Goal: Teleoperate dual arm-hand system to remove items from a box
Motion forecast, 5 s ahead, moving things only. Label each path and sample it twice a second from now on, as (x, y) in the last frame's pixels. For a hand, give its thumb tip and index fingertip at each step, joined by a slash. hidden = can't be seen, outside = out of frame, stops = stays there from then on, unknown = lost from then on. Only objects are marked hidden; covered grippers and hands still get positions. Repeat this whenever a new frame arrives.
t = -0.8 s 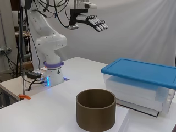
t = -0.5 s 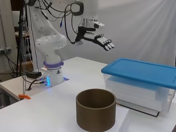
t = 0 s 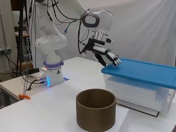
blue plastic lid: (146, 72) (146, 72) (151, 62) (157, 52) (137, 51) (109, 56) (87, 73) stops
red and white snack packet: hidden hidden hidden (135, 75) (135, 75) (135, 75) (135, 75) (135, 75) (135, 75) (134, 75) (134, 55)
five-fingered robot hand: (105, 65)/(121, 62) (108, 67)/(123, 59) (119, 54)/(132, 46) (130, 40)/(141, 33) (117, 36)/(127, 31) (101, 32)/(110, 28) (97, 25)/(115, 22) (114, 45)/(132, 47) (132, 65)/(148, 72) (133, 69)/(144, 75) (133, 51)/(143, 54)

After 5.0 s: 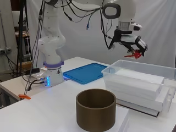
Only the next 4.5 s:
red and white snack packet: (134, 55) (132, 68) (131, 78) (131, 78) (131, 78) (126, 77) (126, 66) (134, 39) (119, 68) (104, 96)
five-fingered robot hand: (133, 51)/(143, 54) (131, 41)/(145, 42) (129, 38)/(146, 40) (126, 54)/(143, 58) (117, 58)/(133, 61) (117, 66)/(130, 71) (122, 62)/(134, 68) (131, 36)/(143, 39) (121, 48)/(134, 50) (110, 61)/(124, 60)

